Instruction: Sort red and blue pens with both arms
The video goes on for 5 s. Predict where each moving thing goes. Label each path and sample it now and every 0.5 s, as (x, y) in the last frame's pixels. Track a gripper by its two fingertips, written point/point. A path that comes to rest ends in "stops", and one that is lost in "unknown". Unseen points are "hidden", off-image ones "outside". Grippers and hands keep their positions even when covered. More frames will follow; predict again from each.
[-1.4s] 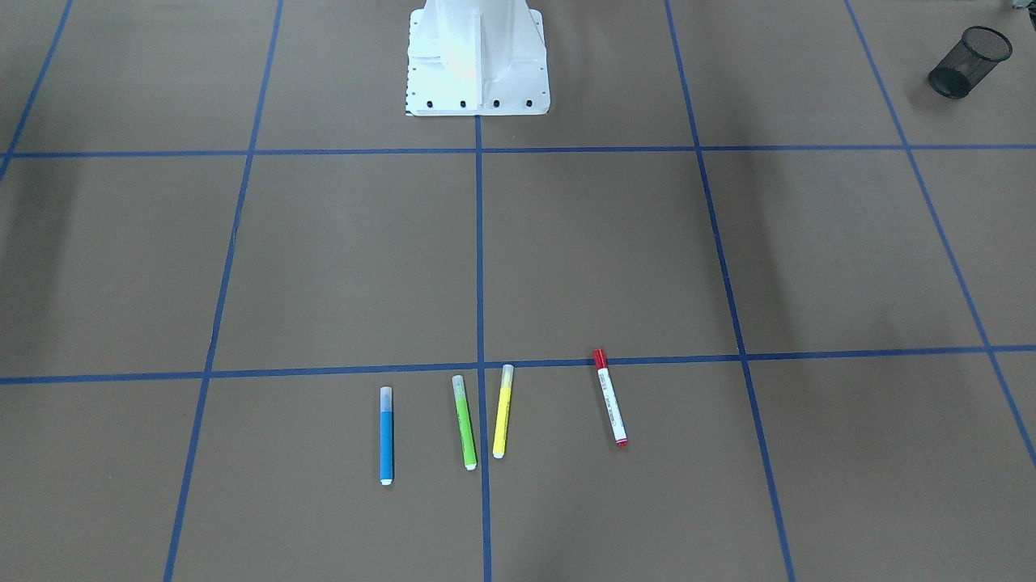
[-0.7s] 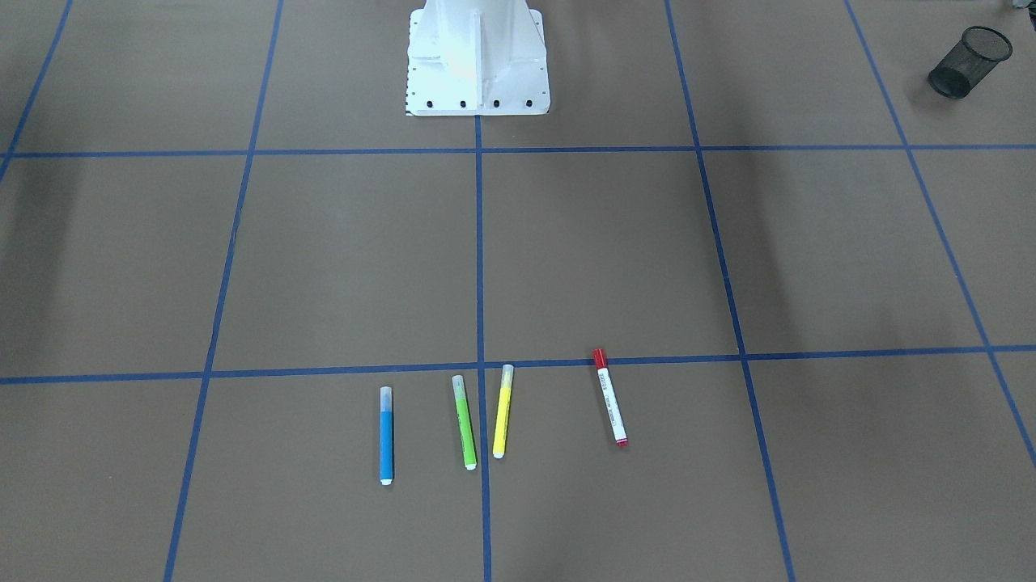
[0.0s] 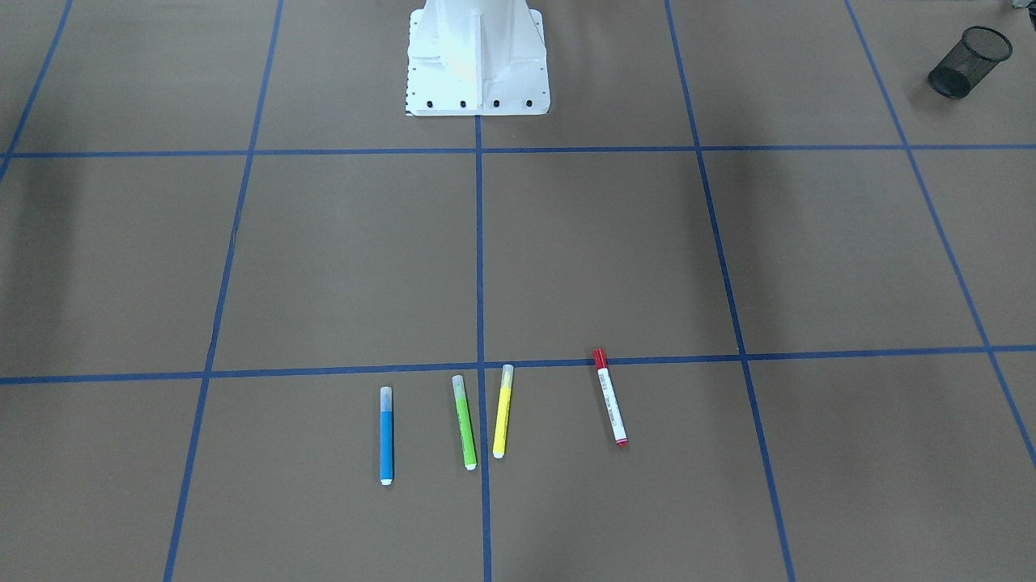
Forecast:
robot's left gripper: outside outside (987, 308)/(916, 295) (830, 363)/(762, 353) (710, 372)/(644, 370) (659, 381)/(598, 384) (639, 377)/(581, 381) (631, 379)/(580, 383) (617, 376)/(577, 381) (612, 375)/(581, 379) (605, 376)/(590, 378)
robot's right gripper: outside outside (40, 290)/outside (92, 301)/(15, 320) (135, 299)/(61, 316) (160, 300)/(88, 320) (183, 304)/(112, 320) (192, 306)/(121, 319) stops

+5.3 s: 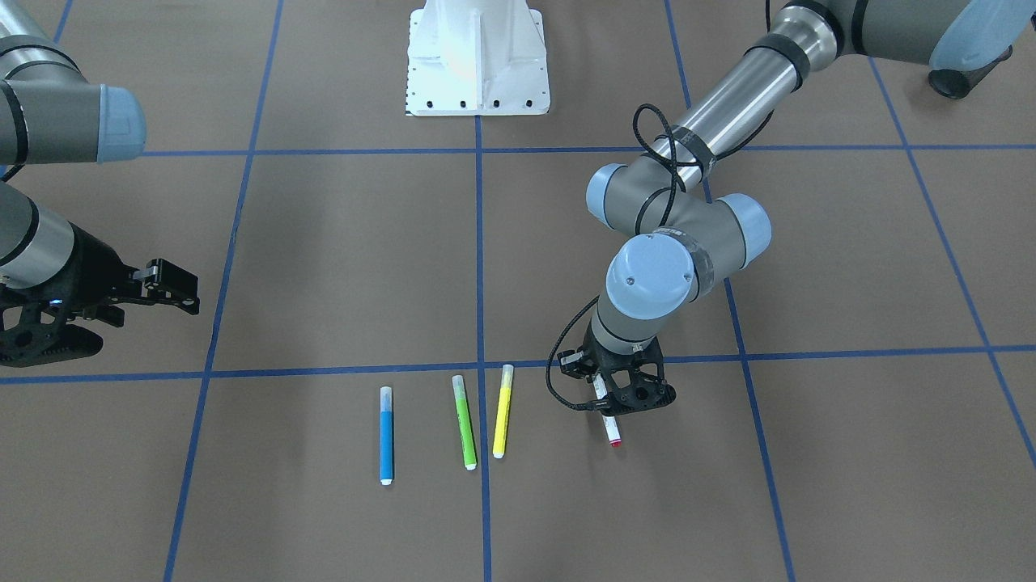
red and white pen: (604, 396) (650, 405) (696, 413) (742, 422) (752, 420) (753, 420) (753, 419) (753, 418) (754, 417) (754, 414) (774, 404)
blue pen: (385, 435) (385, 435) (385, 435) (385, 435) (385, 435) (385, 435) (385, 435) (385, 435) (385, 435) (381, 440) (334, 448)
robot's left gripper: (597, 376)/(587, 378) (618, 387)/(608, 390) (677, 399)/(667, 403) (723, 392)/(712, 395) (735, 388)/(724, 392) (735, 388)/(725, 392) (734, 386)/(724, 390) (734, 385)/(723, 389) (736, 384)/(726, 388) (736, 381)/(725, 385) (780, 356)/(768, 359)
robot's right gripper: (196, 309)/(126, 321) (212, 338)/(141, 348) (267, 418)/(193, 432) (363, 433)/(293, 439) (416, 427)/(351, 428) (417, 419)/(360, 420) (410, 417)/(360, 418) (407, 417)/(364, 418) (395, 419)/(375, 419) (388, 421)/(376, 421) (358, 432)/(345, 433)

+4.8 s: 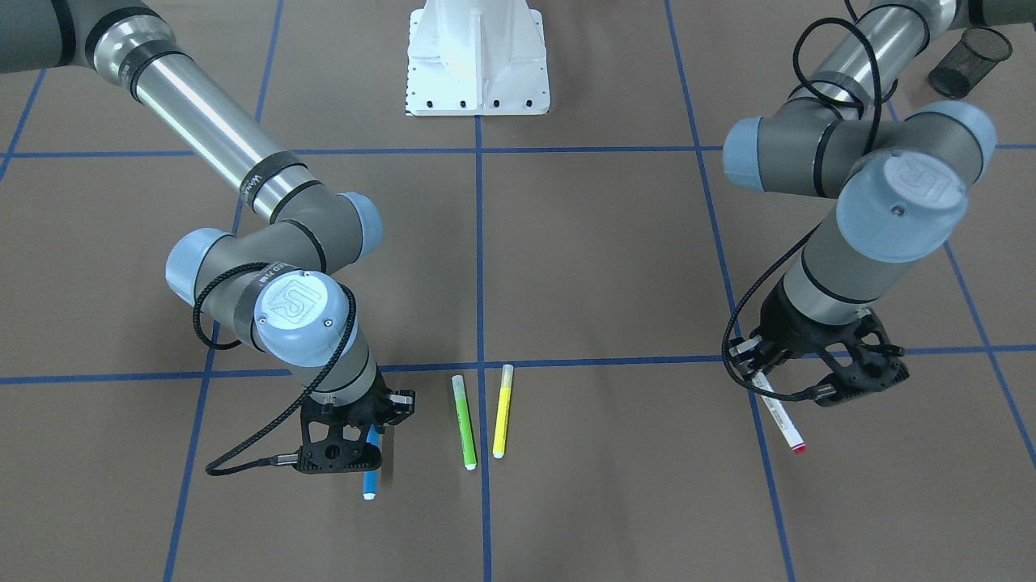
red and white pen: (774, 404) hidden hidden hidden hidden hidden hidden hidden (1016, 3) (1009, 4) (1002, 4)
blue pen: (374, 448) (279, 449) (184, 449) (117, 417) (56, 377) (0, 338) (0, 324) (0, 310) (3, 301) (6, 298) (9, 295)
robot's left gripper: (751, 372)/(740, 376) (850, 333)/(838, 336) (994, 306)/(980, 307) outside outside outside outside outside outside outside outside
robot's right gripper: (382, 428)/(370, 429) (302, 432)/(288, 434) (206, 424)/(191, 426) (59, 404)/(42, 409) outside outside (1, 284)/outside (2, 277)/outside (6, 273)/outside (7, 271)/outside (15, 269)/outside

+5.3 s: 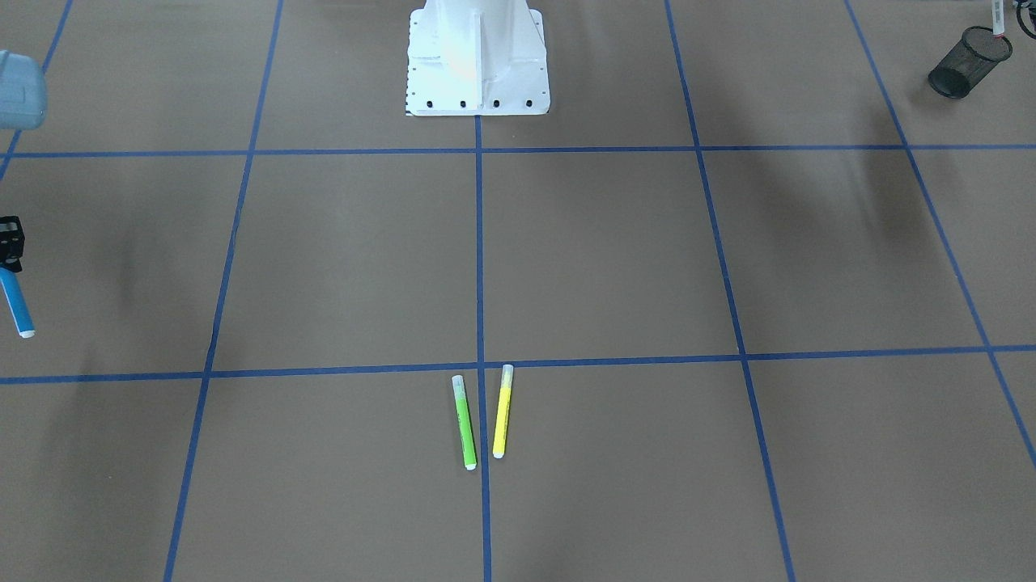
red and white pen: (997, 5) (983, 29) (970, 52) stops
robot's left gripper: outside outside outside/(986, 18) outside/(1029, 74) outside outside outside stops
robot's right gripper: (17, 268)/(2, 272) (18, 268)/(3, 272) (13, 259)/outside outside outside outside outside outside outside outside outside

